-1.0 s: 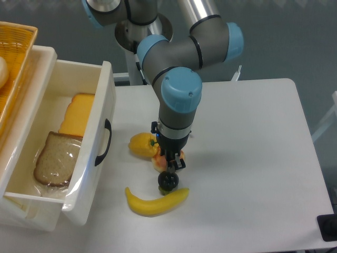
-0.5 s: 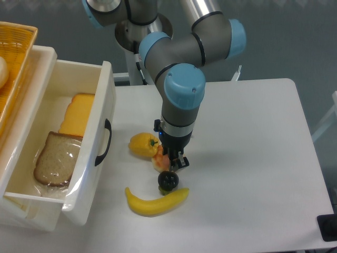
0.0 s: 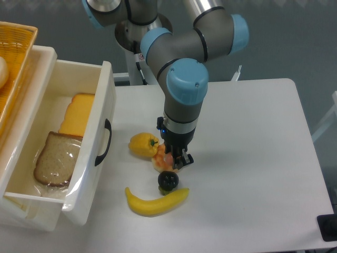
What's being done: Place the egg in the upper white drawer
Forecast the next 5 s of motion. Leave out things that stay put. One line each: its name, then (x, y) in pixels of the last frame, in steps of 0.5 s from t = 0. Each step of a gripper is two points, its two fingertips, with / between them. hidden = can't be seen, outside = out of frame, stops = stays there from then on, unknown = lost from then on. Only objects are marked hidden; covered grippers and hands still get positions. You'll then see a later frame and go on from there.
brown egg: (171, 159) (175, 139) (158, 115) (128, 107) (96, 103) (68, 105) (64, 108) (66, 112) (67, 113) stops
gripper: (176, 164)/(172, 158) (179, 144)/(174, 138) (164, 120)/(157, 115) (133, 106)/(126, 100) (97, 107)/(93, 101) (69, 110)/(66, 103) (64, 112)/(62, 105) (65, 118)/(63, 110) (65, 119)/(62, 111) (66, 120)/(63, 111) (66, 122)/(63, 112)

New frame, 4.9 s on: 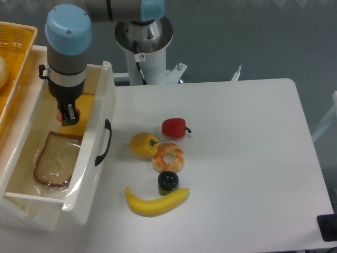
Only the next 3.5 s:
brown egg: (68, 115) (69, 116) (69, 117) (69, 119) (68, 128) (69, 123) (70, 115) (70, 116)
gripper: (66, 122)/(63, 112) (67, 123)/(64, 112) (67, 125)/(63, 113) (68, 126)/(64, 112) (68, 129)/(63, 112) (69, 131)/(63, 110) (71, 131)/(62, 104) (91, 127)/(76, 102)

